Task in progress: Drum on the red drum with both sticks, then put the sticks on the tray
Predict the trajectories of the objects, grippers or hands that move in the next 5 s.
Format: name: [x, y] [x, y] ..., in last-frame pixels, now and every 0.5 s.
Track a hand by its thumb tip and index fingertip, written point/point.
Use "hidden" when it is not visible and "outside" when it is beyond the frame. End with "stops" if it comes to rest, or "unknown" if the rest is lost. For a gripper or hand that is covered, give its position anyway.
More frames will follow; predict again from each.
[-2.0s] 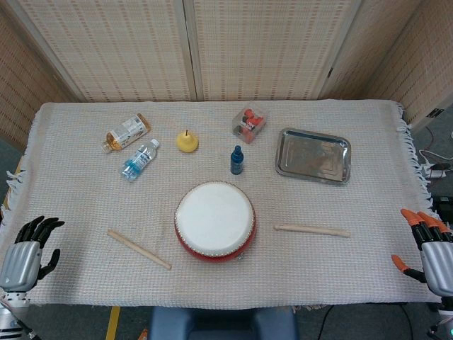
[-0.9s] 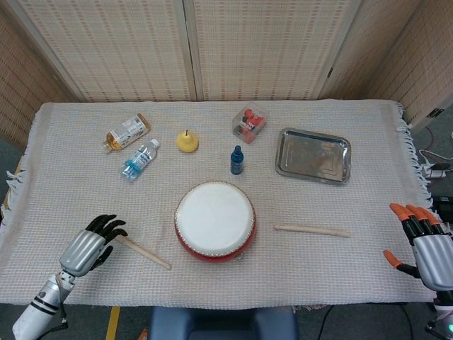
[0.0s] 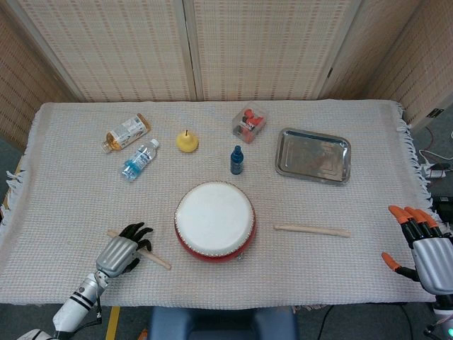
wooden drumstick: [139, 249] [139, 249] [141, 248] [139, 247] [125, 240] [113, 240] [114, 235] [118, 231] [121, 231] [122, 236] [125, 238]
left robot hand: [138, 260]/[150, 249] [145, 259]/[155, 254] [145, 258]/[154, 255] [143, 258]/[149, 252] [124, 246]/[124, 236] [112, 237]/[110, 227] [116, 233]/[116, 224] [127, 233]/[125, 225] [135, 236]/[130, 228] [143, 238]/[134, 233] [151, 241]/[137, 238]

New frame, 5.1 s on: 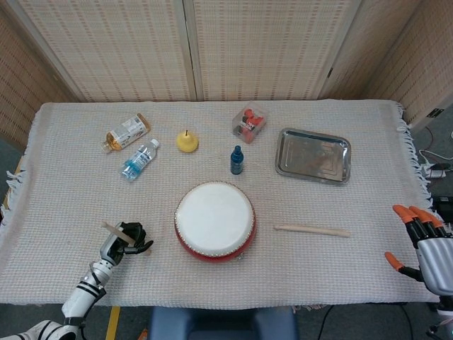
wooden drumstick: [126, 238] [128, 242] [130, 241] [129, 237] [122, 233] [110, 229] [102, 229] [102, 232] [101, 233] [99, 232] [95, 231]
left robot hand: [152, 242]/[137, 239] [158, 248]/[141, 246] [158, 248]/[141, 249] [153, 244]/[138, 248] [143, 238]/[129, 245] [128, 231]/[115, 238] [108, 230]/[102, 229] [100, 233]/[98, 227] [98, 235]/[96, 228] [96, 235]/[94, 228] [93, 233]/[91, 226]
right robot hand: [386, 254]/[394, 206] [386, 254]/[395, 207] [386, 253]/[395, 206] [386, 253]/[393, 206] [383, 254]/[388, 209] [376, 256]/[376, 215] [348, 253]/[344, 224] [320, 245]/[317, 225] [298, 236]/[295, 222] [292, 234]/[290, 225] [292, 228]/[291, 219]

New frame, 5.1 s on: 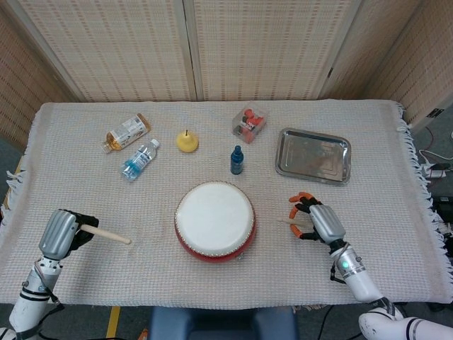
wooden drumstick: [94, 231] [97, 231] [98, 232] [98, 232] [97, 233] [96, 234] [96, 234] [95, 234] [95, 233] [102, 232] [126, 229]
wooden drumstick: [308, 225] [317, 215] [318, 212] [320, 212] [321, 211] [320, 213] [324, 217] [319, 217] [309, 215] [300, 209] [282, 195]
left robot hand: [93, 233]/[91, 226] [96, 233]/[93, 226] [96, 234]/[93, 227] [96, 234]/[94, 227] [95, 235]/[92, 228] [93, 237]/[91, 229] [93, 237]/[92, 229] [93, 237]/[92, 229] [93, 236]/[91, 229] [98, 235]/[96, 227] [114, 229]/[115, 222]
right robot hand: [292, 226]/[291, 217] [319, 210]/[319, 202] [324, 206]/[320, 200] [326, 208]/[321, 201] [315, 220]/[314, 205] [306, 225]/[309, 216] [300, 228]/[310, 225] [292, 230]/[309, 231] [288, 226]/[307, 232] [288, 214]/[305, 221] [281, 199]/[294, 203]

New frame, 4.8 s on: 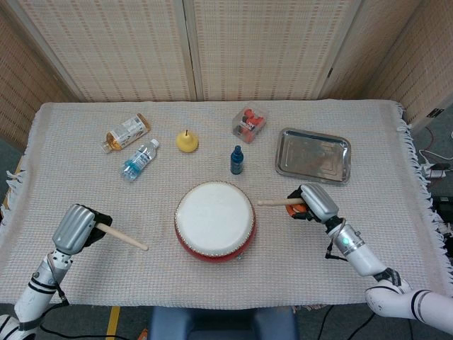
wooden drumstick: [112, 232] [142, 227] [157, 222] [168, 223] [164, 215] [172, 219] [169, 216] stops
wooden drumstick: [293, 201] [270, 190] [267, 197] [258, 186] [268, 196] [261, 191] [265, 196] [267, 198] [265, 193] [268, 194] [269, 192]
left robot hand: [105, 233]/[104, 225] [126, 225]/[129, 217] [139, 222]/[142, 214] [150, 221]/[151, 214] [149, 219]/[150, 211] [154, 220]/[156, 213] [152, 218]/[154, 210] stops
right robot hand: [287, 206]/[303, 210] [273, 194]/[285, 197] [270, 199]/[279, 202] [261, 190]/[272, 193] [272, 198]/[280, 200] [264, 193]/[274, 196] [268, 198]/[278, 201] [271, 200]/[280, 203] [268, 196]/[277, 198] [271, 196]/[280, 198] [271, 195]/[281, 197]

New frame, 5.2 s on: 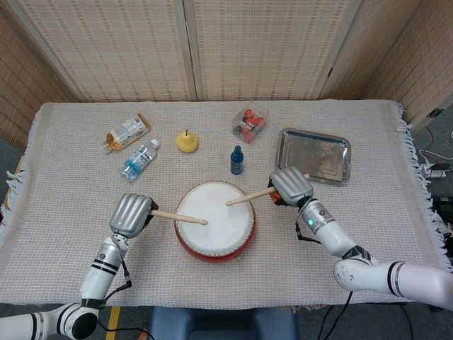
wooden drumstick: [168, 215] [173, 219] [161, 211] [140, 205] [130, 206] [126, 207] [128, 206] [139, 208] [163, 213] [180, 211] [191, 207]
wooden drumstick: [268, 191] [262, 190] [270, 195] [290, 180] [312, 163] [323, 163] [323, 173] stops
left robot hand: [151, 217]/[153, 210] [155, 219]/[156, 212] [144, 213]/[147, 205] [125, 210]/[125, 202] [115, 211]/[115, 203] [112, 212]/[111, 204] [113, 211]/[113, 203] [122, 212]/[123, 203] [145, 215]/[146, 207] [160, 213]/[162, 205] [171, 209]/[173, 201]
right robot hand: [271, 193]/[280, 196] [265, 193]/[275, 195] [273, 197]/[282, 199] [293, 183]/[302, 186] [314, 167]/[323, 170] [326, 168]/[329, 160] [321, 174]/[322, 143] [295, 186]/[291, 148] [268, 198]/[260, 163] [239, 209]/[237, 184] [215, 214]/[217, 197]

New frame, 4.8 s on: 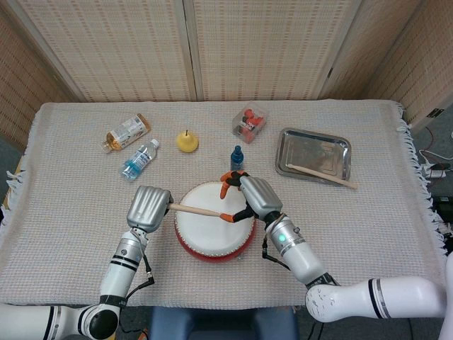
wooden drumstick: [188, 209] [194, 205] [191, 206] [192, 207] [192, 207] [193, 207] [193, 206] [193, 205] [194, 202] [199, 198] [205, 196]
left robot hand: [168, 210]/[169, 203] [177, 207]/[178, 200] [186, 210]/[187, 203] [187, 210]/[188, 203] [187, 210]/[188, 203] [188, 210]/[189, 203] [188, 209]/[188, 202] [187, 208]/[191, 196] [186, 206]/[198, 184] [183, 202]/[198, 173] [171, 202]/[185, 166]
right robot hand: [221, 215]/[222, 197] [207, 212]/[210, 197] [203, 212]/[206, 199] [202, 212]/[204, 202] [201, 212]/[204, 202] [201, 211]/[203, 201] [201, 210]/[204, 202] [201, 208]/[205, 201] [203, 205]/[207, 198] [206, 203]/[210, 196] [213, 201]/[217, 194]

